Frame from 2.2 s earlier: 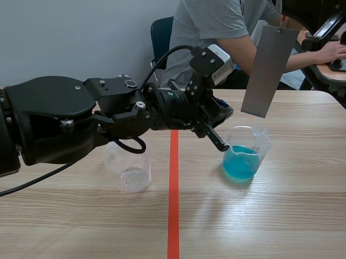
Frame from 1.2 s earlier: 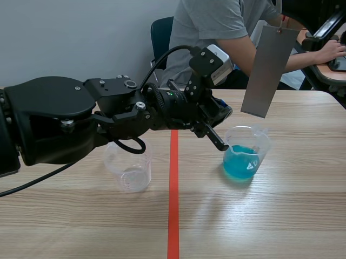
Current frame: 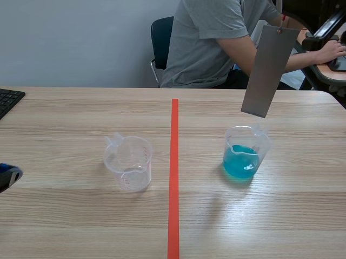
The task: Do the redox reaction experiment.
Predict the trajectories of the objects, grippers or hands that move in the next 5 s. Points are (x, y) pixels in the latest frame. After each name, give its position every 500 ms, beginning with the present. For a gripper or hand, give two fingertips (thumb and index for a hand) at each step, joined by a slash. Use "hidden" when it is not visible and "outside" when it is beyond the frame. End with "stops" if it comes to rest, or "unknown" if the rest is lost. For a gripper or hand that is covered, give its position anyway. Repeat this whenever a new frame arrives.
metal strip with red tag: (270, 68) (270, 68) (263, 64) (212, 52) (166, 62) (120, 73) (106, 88) (113, 107) (116, 125) (114, 143) (111, 160)
robot's left gripper: (15, 173)/(15, 173) outside outside outside outside outside outside outside outside outside outside
robot's right gripper: outside outside outside outside outside outside (59, 3)/(60, 2) (80, 46)/(82, 45) (102, 85)/(103, 84) (110, 99)/(111, 98) (72, 137)/(101, 99)

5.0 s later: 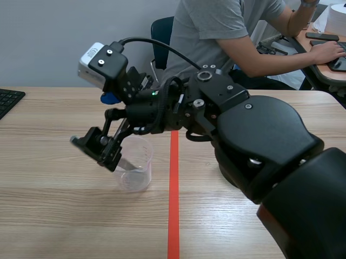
metal strip with red tag: (111, 160) (111, 163) (111, 166) stops
human hand on the left: (332, 45)/(342, 47) (333, 45)/(343, 47) (334, 44)/(343, 47) (334, 44)/(344, 46) (334, 44)/(344, 46) (334, 45)/(344, 46) (329, 43)/(341, 44) (318, 38)/(332, 39) (275, 41)/(289, 43) (127, 75)/(125, 82) (41, 105)/(12, 107)
robot's left gripper: outside outside outside outside outside/(15, 173) outside/(27, 173) (7, 138)/(49, 166) (9, 137)/(50, 166) (1, 147)/(41, 173) stops
robot's right gripper: (72, 137)/(101, 99) (38, 137)/(79, 97) (120, 110)/(164, 78) (192, 124)/(245, 86) (232, 129)/(292, 87) (240, 125)/(301, 83) (240, 125)/(301, 84) (240, 128)/(301, 87) stops

